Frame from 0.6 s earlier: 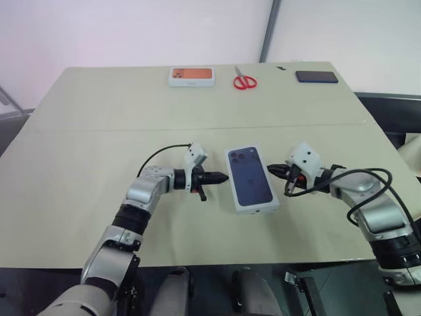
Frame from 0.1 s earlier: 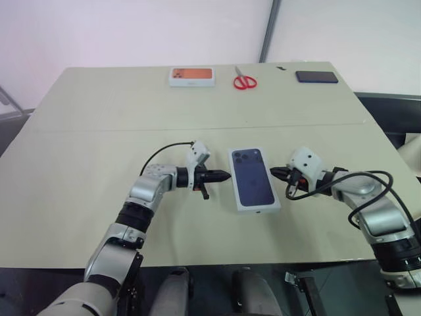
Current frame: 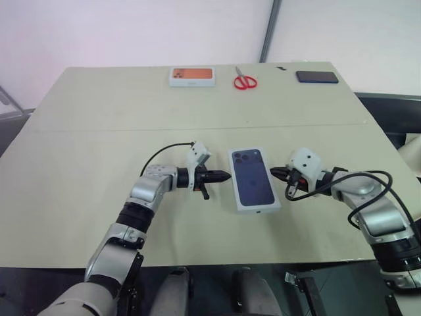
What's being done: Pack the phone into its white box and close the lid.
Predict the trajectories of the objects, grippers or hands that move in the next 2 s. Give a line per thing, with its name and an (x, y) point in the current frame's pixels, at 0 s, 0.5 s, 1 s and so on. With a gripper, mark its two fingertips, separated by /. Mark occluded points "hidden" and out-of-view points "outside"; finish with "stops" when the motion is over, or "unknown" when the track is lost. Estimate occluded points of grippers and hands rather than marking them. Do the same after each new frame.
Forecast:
left gripper: (231, 174)/(231, 176) (228, 166)/(228, 167) (235, 162)/(235, 164) (237, 165)/(239, 170) (194, 155)/(204, 169)
right gripper: (270, 169)/(270, 171) (273, 163)/(273, 165) (265, 162)/(265, 164) (257, 170)/(255, 177) (264, 166)/(255, 185)

